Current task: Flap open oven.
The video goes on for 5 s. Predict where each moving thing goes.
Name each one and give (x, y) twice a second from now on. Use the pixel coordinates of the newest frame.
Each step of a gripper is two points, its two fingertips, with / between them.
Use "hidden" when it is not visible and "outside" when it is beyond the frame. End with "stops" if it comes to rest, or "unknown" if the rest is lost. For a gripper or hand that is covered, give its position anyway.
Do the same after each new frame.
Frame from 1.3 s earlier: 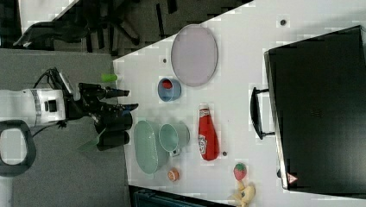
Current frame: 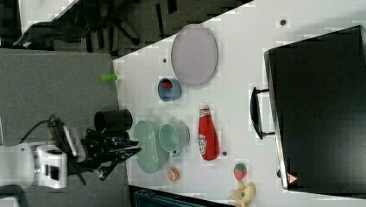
oven door with black handle: (273, 112) (273, 112) (273, 112) (273, 112) (273, 112) (273, 112) (271, 112) (264, 112) (261, 111) stops
black robot gripper: (138, 142)/(141, 149) (163, 132)/(167, 137) (198, 125)/(202, 129) (239, 121)/(244, 124) (252, 120)/(257, 121) (258, 119)/(263, 119) (261, 117)/(266, 116) (253, 114)/(257, 112) (250, 114)/(253, 113) (247, 116)/(250, 115) (235, 114)/(238, 115)

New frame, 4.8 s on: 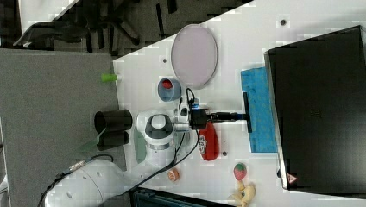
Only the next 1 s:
black robot gripper: (246, 117)/(249, 117) (219, 110)/(222, 112) (193, 103)/(196, 107)

